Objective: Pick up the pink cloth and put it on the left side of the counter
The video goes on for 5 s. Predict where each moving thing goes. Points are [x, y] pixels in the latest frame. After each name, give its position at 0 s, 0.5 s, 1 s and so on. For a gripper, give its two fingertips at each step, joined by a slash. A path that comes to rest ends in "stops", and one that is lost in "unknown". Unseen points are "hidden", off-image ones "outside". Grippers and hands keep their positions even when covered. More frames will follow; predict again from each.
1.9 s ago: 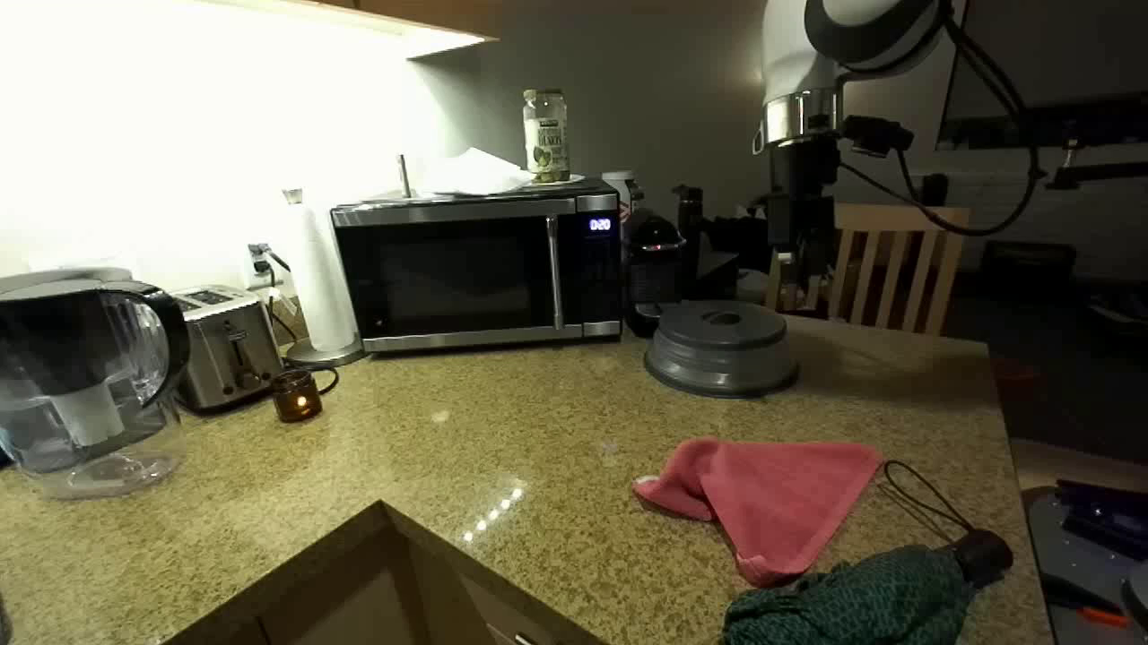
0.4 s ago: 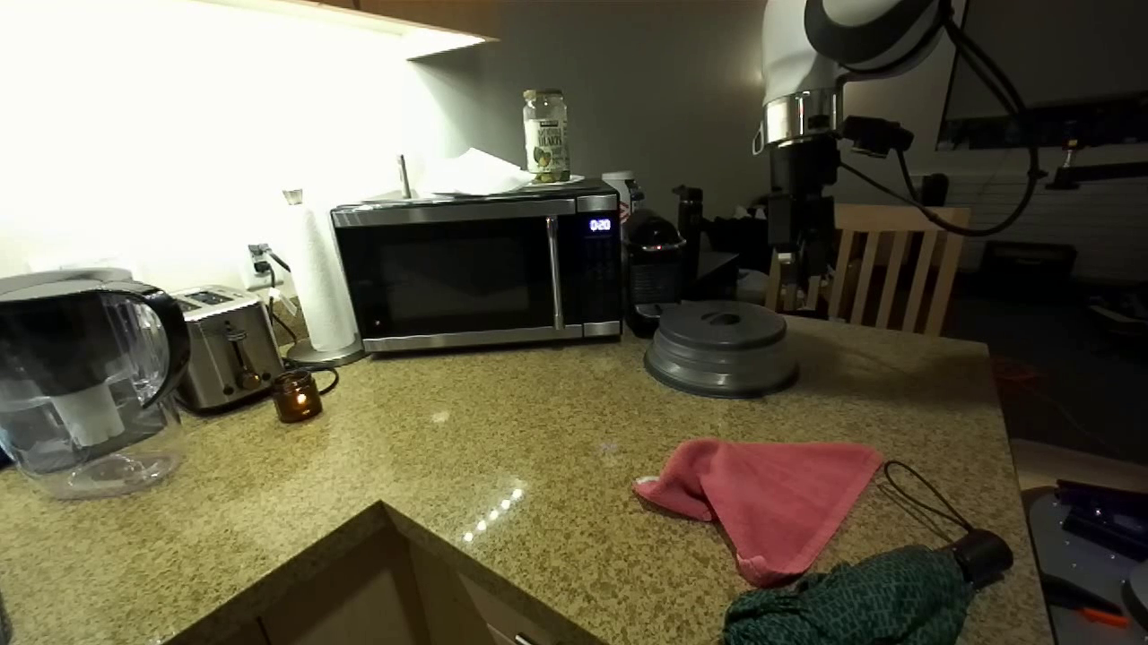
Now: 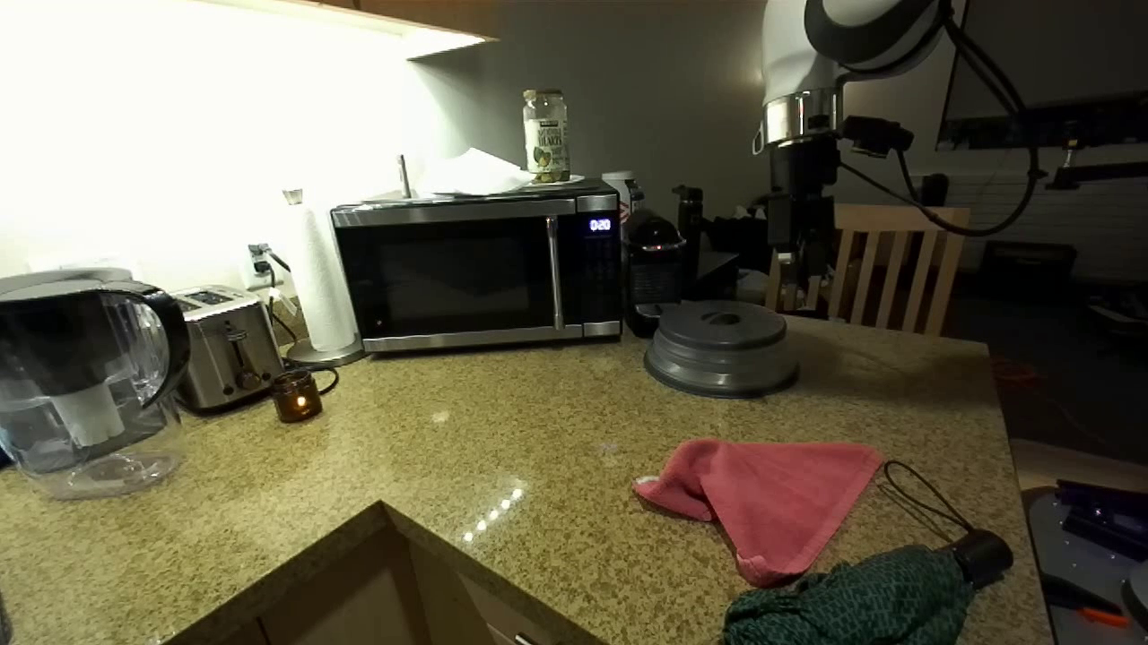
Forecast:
gripper: [819, 275]/[792, 284] [819, 275]/[792, 284] [819, 275]/[792, 284] [819, 275]/[792, 284] [809, 300]/[783, 312] [775, 339]/[752, 355] [753, 349]/[737, 366] [761, 351]/[756, 365] [739, 360]/[736, 378] [731, 375]/[728, 396] [744, 372]/[742, 395]

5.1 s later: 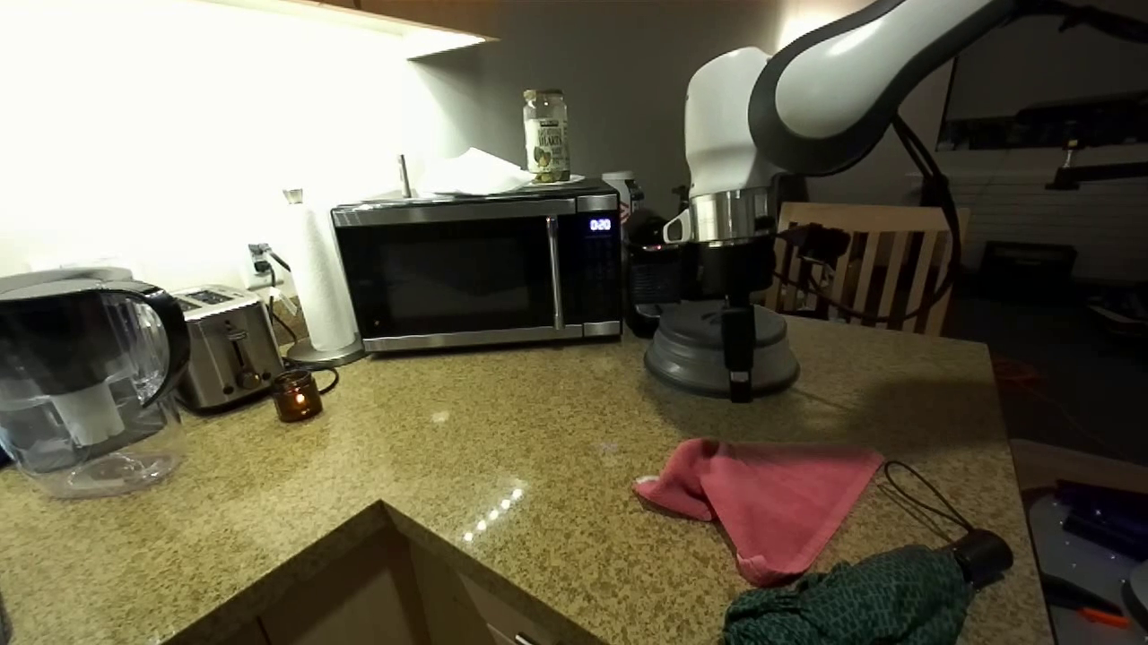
pink cloth: [768, 495] [768, 495] [768, 495] [768, 495] [768, 495] [768, 495] [768, 496] [768, 493] [765, 484] [756, 473] [743, 462]
gripper: [743, 377]/[742, 402] [737, 404]/[741, 436] [743, 418]/[750, 455] [723, 420]/[734, 462] [688, 409]/[692, 447] [680, 413]/[674, 449] [695, 425]/[684, 459] [711, 430]/[698, 457] [710, 438]/[703, 448] [707, 437]/[706, 438] [696, 417]/[695, 418]

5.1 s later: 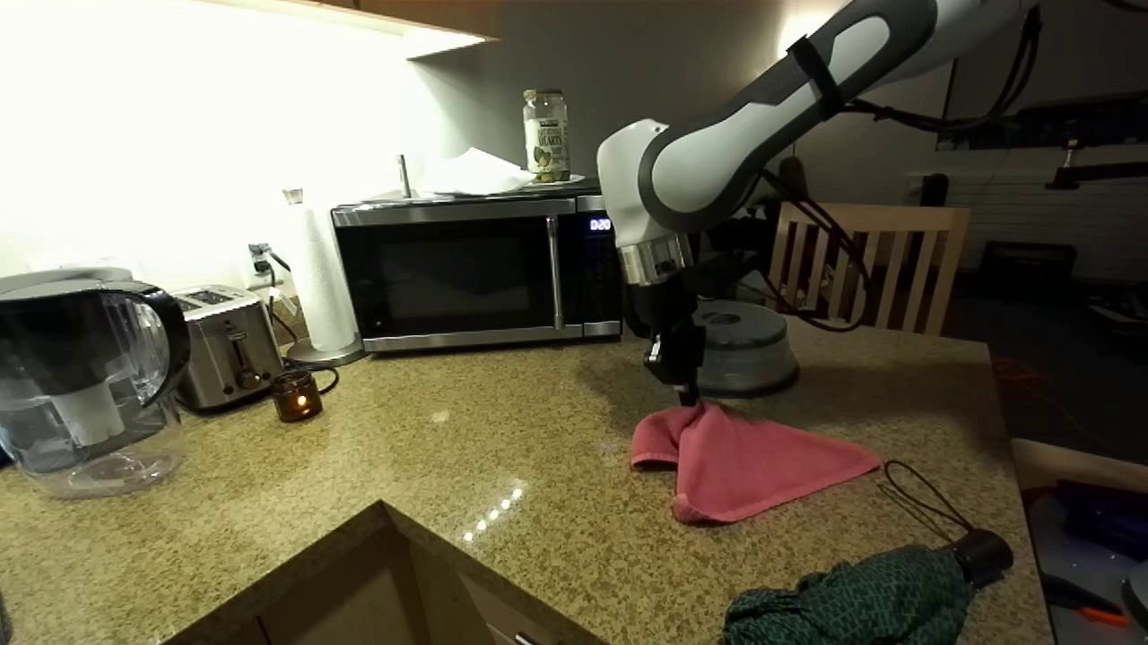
pink cloth: [739, 459] [723, 426] [717, 400] [714, 376] [689, 347] [672, 325] [669, 312] [657, 300] [662, 288] [674, 275] [686, 262]
gripper: [693, 404]/[692, 406] [693, 359]/[692, 360] [700, 329]/[698, 330] [703, 307]/[702, 308] [682, 281]/[680, 282] [669, 245]/[667, 245] [664, 239]/[662, 239] [654, 226]/[651, 226] [662, 215]/[659, 215] [669, 192]/[666, 192] [679, 179]/[676, 179]

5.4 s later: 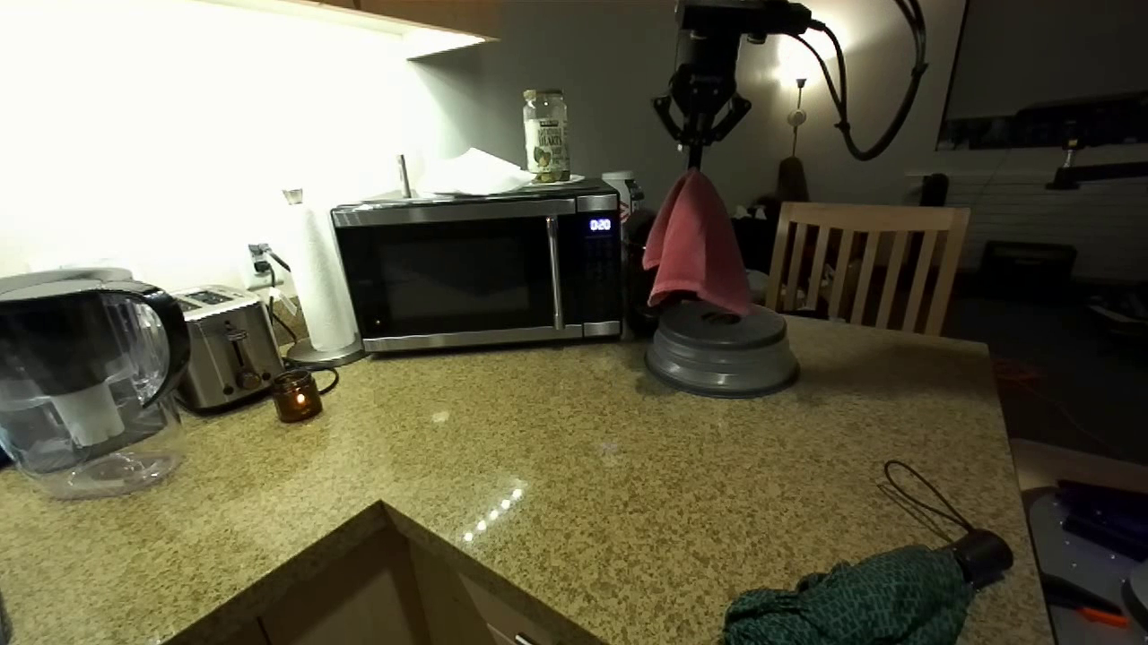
pink cloth: [696, 251] [704, 244] [714, 253] [728, 281] [710, 305] [662, 293] [690, 276] [718, 263] [748, 265] [773, 266] [800, 264]
gripper: [693, 174]/[690, 174] [702, 169]/[699, 169] [708, 175]/[705, 174] [722, 216]/[719, 216] [701, 240]/[698, 240] [666, 221]/[664, 221] [681, 208]/[678, 208] [718, 196]/[715, 196] [751, 197]/[748, 197] [775, 201]/[772, 201] [809, 198]/[806, 197]

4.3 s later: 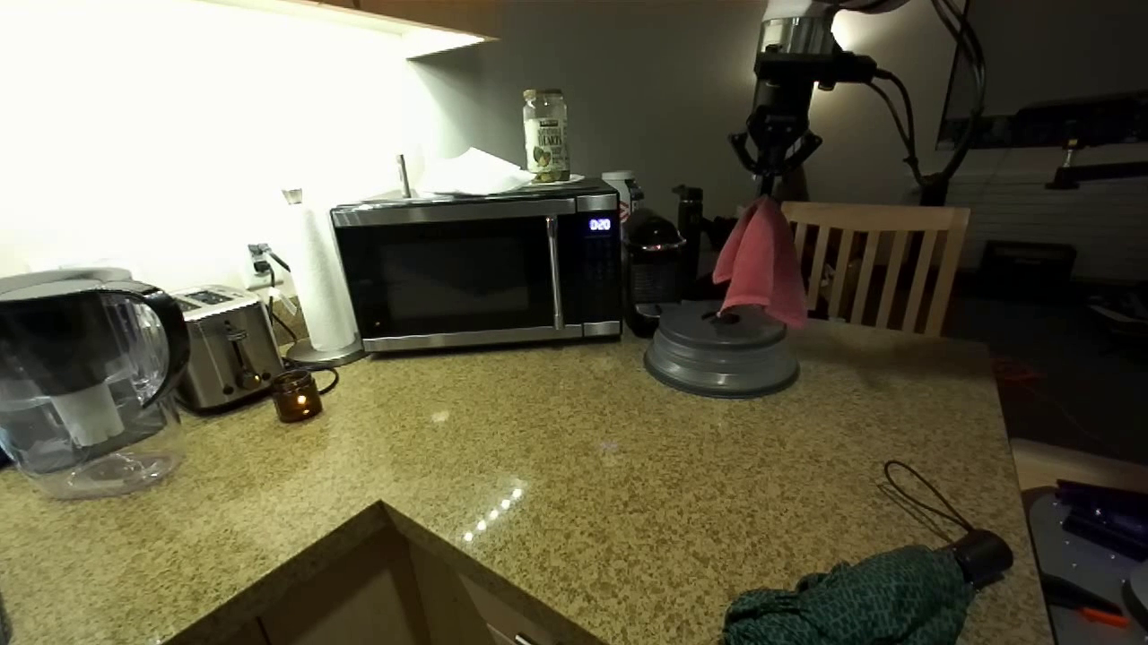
pink cloth: [762, 267] [786, 265] [818, 262] [824, 284] [829, 317] [829, 321] [829, 324] [829, 324] [830, 323] [842, 315] [854, 307]
gripper: [764, 201]/[761, 201] [791, 201]/[788, 200] [823, 194]/[820, 193] [828, 216]/[825, 216] [836, 247]/[833, 247] [835, 255]/[832, 255] [834, 257]/[831, 257] [834, 257]/[832, 257] [834, 257]/[832, 257] [846, 242]/[844, 242] [863, 241]/[860, 241]

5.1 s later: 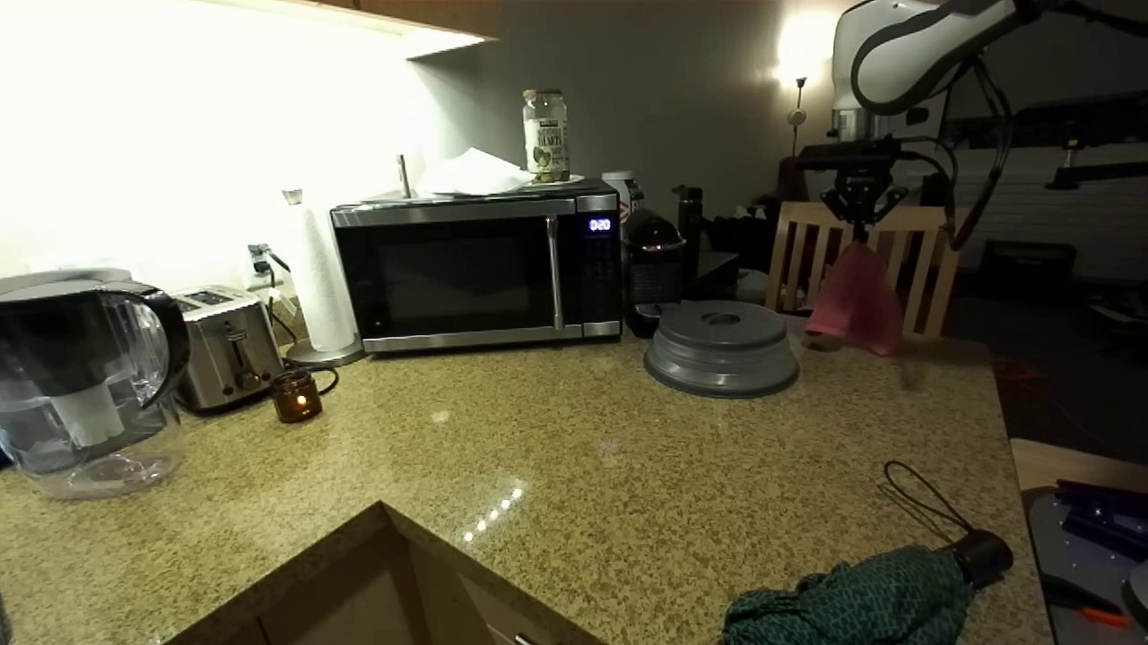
pink cloth: [857, 305] [860, 309] [861, 310] [861, 310] [863, 316] [870, 335] stops
gripper: [863, 242]/[861, 242] [868, 248]/[865, 248] [869, 249]/[866, 249] [869, 250]/[866, 250] [869, 251]/[867, 251] [883, 256]/[853, 255] [883, 237]/[830, 237] [872, 208]/[814, 209] [855, 202]/[794, 206] [846, 211]/[786, 221] [871, 194]/[814, 207]

